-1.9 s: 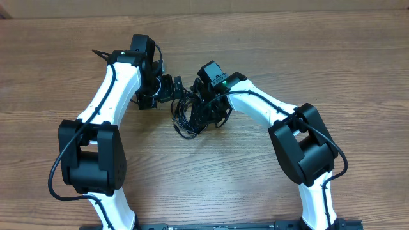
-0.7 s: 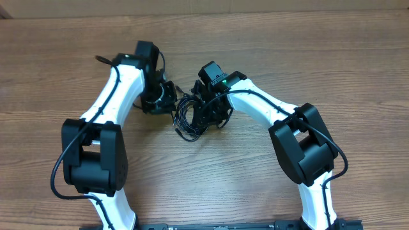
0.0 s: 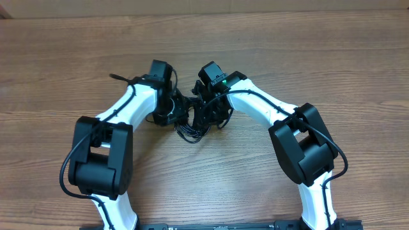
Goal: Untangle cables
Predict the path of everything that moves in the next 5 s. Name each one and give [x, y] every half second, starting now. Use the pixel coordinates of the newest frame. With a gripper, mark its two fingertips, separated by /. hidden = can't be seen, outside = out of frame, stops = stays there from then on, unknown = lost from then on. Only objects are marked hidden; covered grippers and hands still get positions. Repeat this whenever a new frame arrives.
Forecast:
tangled black cable bundle: [191, 119] [191, 119] [192, 119] [190, 119] [186, 119] [184, 119] [185, 117] [185, 115] [183, 112] stops
robot's left gripper: [175, 121]/[188, 116] [180, 121]/[185, 120] [178, 120]/[183, 119] [175, 119]/[182, 118] [169, 111]/[177, 110] [164, 119]/[173, 117] [171, 121]/[176, 119] [176, 115]/[177, 115] [170, 113]/[170, 113] stops
robot's right gripper: [196, 126]/[202, 125] [197, 127]/[203, 126] [197, 130]/[200, 129] [196, 127]/[198, 126] [193, 125]/[195, 124] [193, 129]/[195, 128] [192, 130]/[195, 128] [190, 124]/[195, 121] [188, 120]/[193, 118] [189, 123]/[193, 120] [190, 119]/[193, 117]

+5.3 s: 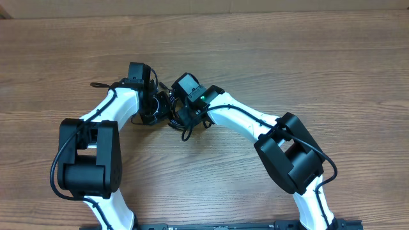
robot's left gripper: [170, 115]/[170, 115] [170, 116]/[170, 115] [169, 116]/[169, 116] [167, 118]/[167, 118] [166, 118]/[166, 118] [166, 118]/[166, 118] [166, 118]/[166, 118] [165, 121]/[167, 119] [166, 121]/[172, 117] [158, 109]/[173, 105] [166, 127]/[177, 121]
robot's right gripper: [191, 116]/[193, 114] [195, 110]/[195, 110] [199, 103]/[199, 103] [212, 98]/[213, 96] [194, 117]/[200, 111] [189, 113]/[196, 108] [189, 114]/[193, 110] [192, 116]/[197, 110] [200, 114]/[206, 107] [196, 119]/[203, 114] [206, 109]/[215, 105]

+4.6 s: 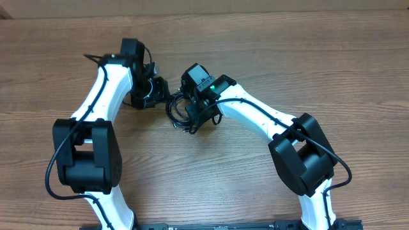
tangled black cable bundle: [181, 111] [181, 110] [181, 110] [181, 110] [183, 110] [185, 109] [186, 109] [187, 116] [186, 118] stops
robot's left gripper: [156, 106]/[171, 101] [172, 128]/[183, 120] [174, 117]/[181, 116] [156, 112]/[167, 110] [168, 120]/[175, 117] [173, 117]/[177, 115] [174, 117]/[179, 115] [174, 113]/[179, 110] [174, 113]/[179, 111] [172, 122]/[178, 120] [173, 132]/[179, 129]
robot's right gripper: [195, 118]/[203, 113] [208, 109]/[217, 105] [206, 113]/[214, 109] [195, 119]/[202, 115] [189, 118]/[195, 114] [191, 117]/[198, 113] [188, 117]/[195, 115] [188, 127]/[194, 127] [185, 130]/[190, 131] [184, 130]/[184, 130] [185, 128]/[185, 128]

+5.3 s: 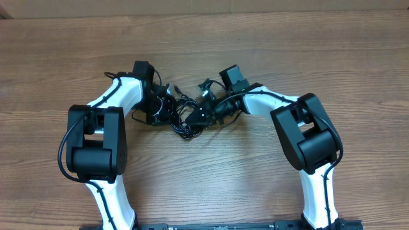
tangled black cable bundle: [187, 117] [189, 116] [189, 116] [188, 117] [186, 116] [185, 115] [186, 113] [185, 111] [184, 108] [189, 110] [195, 117]
robot's right gripper: [189, 122]/[189, 122] [195, 117]/[197, 120] [196, 127]/[199, 129] [194, 129]/[197, 130] [186, 129]/[186, 129] [185, 127]/[185, 127] [189, 120]/[189, 121] [187, 115]/[187, 115] [187, 106]/[187, 106] [192, 98]/[192, 98] [198, 86]/[198, 86]

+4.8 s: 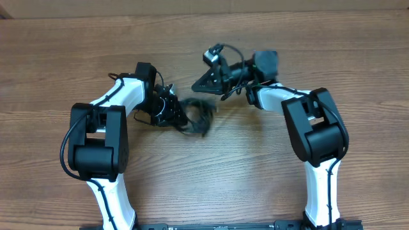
robot's left gripper: [182, 124]/[185, 122] [175, 121]/[183, 116] [165, 123]/[179, 116] [176, 133]/[189, 128] [186, 121]/[187, 120] [184, 118]/[184, 118] [185, 119]/[185, 119] [186, 119]/[187, 119] [186, 119]/[188, 118] [187, 117]/[188, 117] [178, 120]/[179, 120]
robot's right gripper: [195, 87]/[195, 87] [197, 86]/[197, 86] [197, 94]/[198, 97] [203, 111]/[204, 114] [209, 120]/[212, 123] [212, 120]/[216, 122] [208, 121]/[211, 123] [212, 118]/[214, 119] [210, 123]/[214, 122] [219, 114]/[219, 114] [231, 90]/[231, 90]

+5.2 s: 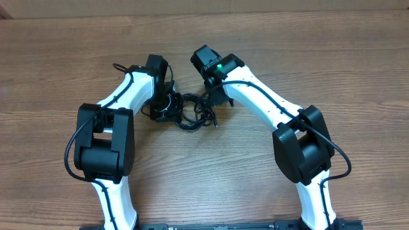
tangled black cable bundle: [195, 112] [195, 112] [195, 112] [194, 111] [193, 109] [191, 106] [193, 107] [195, 113] [196, 112] [197, 104] [196, 109]
robot's left gripper: [178, 120]/[179, 120] [178, 120]/[179, 120] [178, 120]/[180, 120] [179, 120]/[181, 120] [179, 121]/[181, 121] [179, 121]/[181, 121] [180, 122]/[182, 121] [180, 125]/[181, 125] [184, 124]/[184, 124] [188, 114]/[188, 114] [164, 111]/[171, 106]
robot's right gripper: [225, 97]/[229, 94] [204, 110]/[209, 105] [209, 110]/[213, 105] [210, 109]/[214, 104] [207, 97]/[211, 93] [207, 89]/[211, 85] [211, 86]/[216, 82] [260, 70]/[266, 69] [254, 89]/[263, 87] [226, 104]/[236, 105] [219, 104]/[238, 108]

